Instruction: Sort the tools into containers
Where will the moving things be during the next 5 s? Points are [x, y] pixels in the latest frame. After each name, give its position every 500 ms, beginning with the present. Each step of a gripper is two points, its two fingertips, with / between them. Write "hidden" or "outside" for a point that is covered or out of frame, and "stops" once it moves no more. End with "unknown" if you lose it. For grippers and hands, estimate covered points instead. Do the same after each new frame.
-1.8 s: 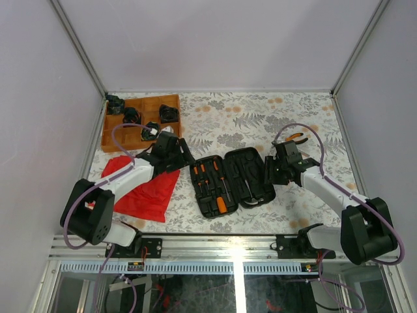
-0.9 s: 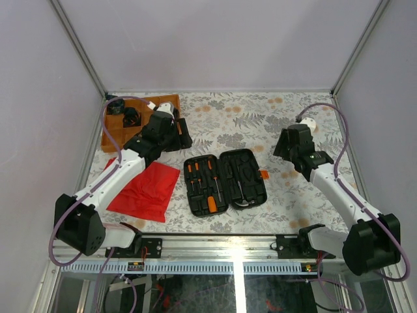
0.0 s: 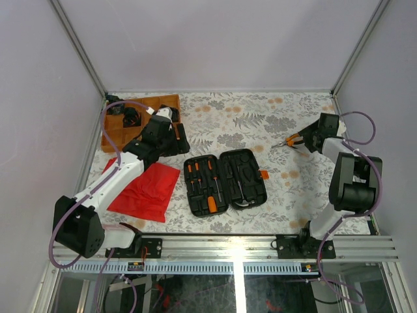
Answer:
orange-handled pliers: [290, 141] [290, 140] [289, 138] [285, 133] [263, 141] [250, 169] [246, 173] [241, 170] [239, 169] [241, 172] [245, 177]
robot's left gripper: [171, 148]/[188, 145] [171, 149]/[187, 145] [170, 148]/[186, 145] [169, 148]/[186, 145] [175, 145]/[191, 143] [176, 146]/[192, 144] [181, 147]/[195, 145] [207, 163]/[220, 164] [219, 158]/[233, 160] [212, 156]/[229, 160] [187, 150]/[205, 152]
robot's right gripper: [300, 134]/[306, 143] [300, 135]/[305, 144] [299, 136]/[301, 140] [302, 120]/[304, 122] [267, 126]/[270, 127] [252, 151]/[254, 151] [253, 156]/[256, 157] [249, 149]/[251, 151] [244, 153]/[246, 153] [243, 155]/[245, 155] [243, 161]/[246, 161]

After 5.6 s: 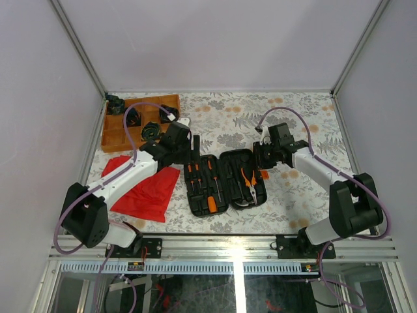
orange-handled pliers: [250, 184] [250, 182] [250, 181] [250, 178] [253, 174] [248, 179] stops
robot's left gripper: [182, 158]/[199, 158] [182, 171]/[197, 169] [184, 173]/[199, 171] [185, 174]/[199, 172] [194, 169]/[208, 168] [200, 166]/[214, 165] [189, 171]/[203, 170] stops
robot's right gripper: [250, 168]/[253, 168] [250, 169]/[252, 169] [251, 164]/[254, 164] [251, 162]/[254, 162] [261, 156]/[264, 156] [254, 163]/[257, 163] [245, 163]/[254, 163] [233, 172]/[249, 167] [233, 174]/[251, 167] [234, 177]/[252, 170] [237, 175]/[250, 171]

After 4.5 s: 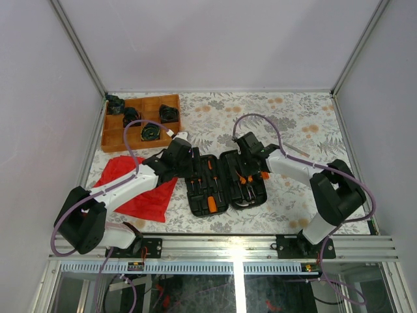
robot's left gripper: [188, 171]/[202, 169] [188, 171]/[202, 169] [188, 171]/[202, 169] [188, 171]/[202, 170] [188, 173]/[201, 171] [186, 178]/[196, 176] [188, 179]/[196, 177] stops
robot's right gripper: [234, 177]/[252, 170] [238, 175]/[250, 171] [242, 176]/[254, 172] [239, 174]/[258, 168] [243, 167]/[264, 162] [250, 172]/[256, 171] [250, 178]/[255, 177] [249, 180]/[252, 179] stops

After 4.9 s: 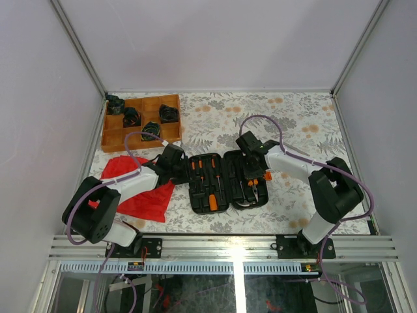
robot's left gripper: [191, 180]/[195, 179] [191, 180]/[195, 179] [191, 179]/[196, 178] [193, 178]/[197, 177] [192, 178]/[198, 177] [193, 178]/[198, 177] [193, 178]/[198, 177] [192, 181]/[197, 179] [192, 183]/[197, 182] [189, 183]/[198, 181] [182, 163]/[195, 162]
robot's right gripper: [249, 182]/[251, 182] [249, 184]/[251, 183] [248, 180]/[250, 180] [250, 178]/[252, 178] [254, 185]/[255, 185] [255, 192]/[255, 192] [253, 190]/[254, 190] [259, 176]/[267, 176] [265, 197]/[269, 198] [264, 179]/[272, 179] [282, 147]/[294, 149]

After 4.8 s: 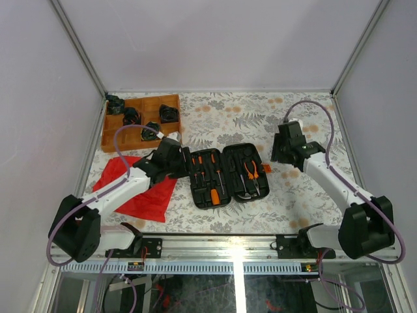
slim utility knife with orange end: hidden [296, 150] [297, 150] [296, 150] [294, 148] [293, 148] [294, 148] [295, 151] [287, 147] [265, 151] [251, 161]
robot's left gripper: [185, 172]/[196, 169] [177, 164]/[190, 163] [175, 164]/[188, 163] stops
robot's right gripper: [275, 157]/[285, 158] [289, 144]/[303, 146] [291, 146]/[307, 148] [291, 150]/[304, 153] [290, 157]/[297, 158] [290, 156]/[297, 158] [293, 155]/[298, 157] [295, 158]/[296, 158] [287, 153]/[288, 153] [264, 157]/[265, 157] [241, 173]/[242, 173]

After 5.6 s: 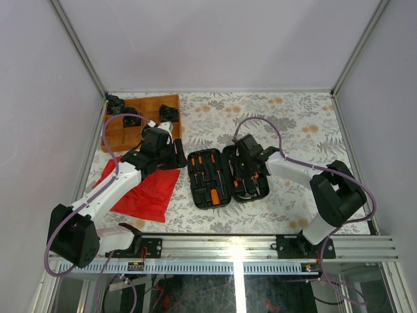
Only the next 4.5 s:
robot's right gripper: [234, 179]/[235, 179] [232, 177]/[236, 176] [231, 168]/[238, 167] [233, 172]/[236, 172] [232, 169]/[233, 169] [231, 169]/[231, 169] [231, 170]/[231, 170] stops

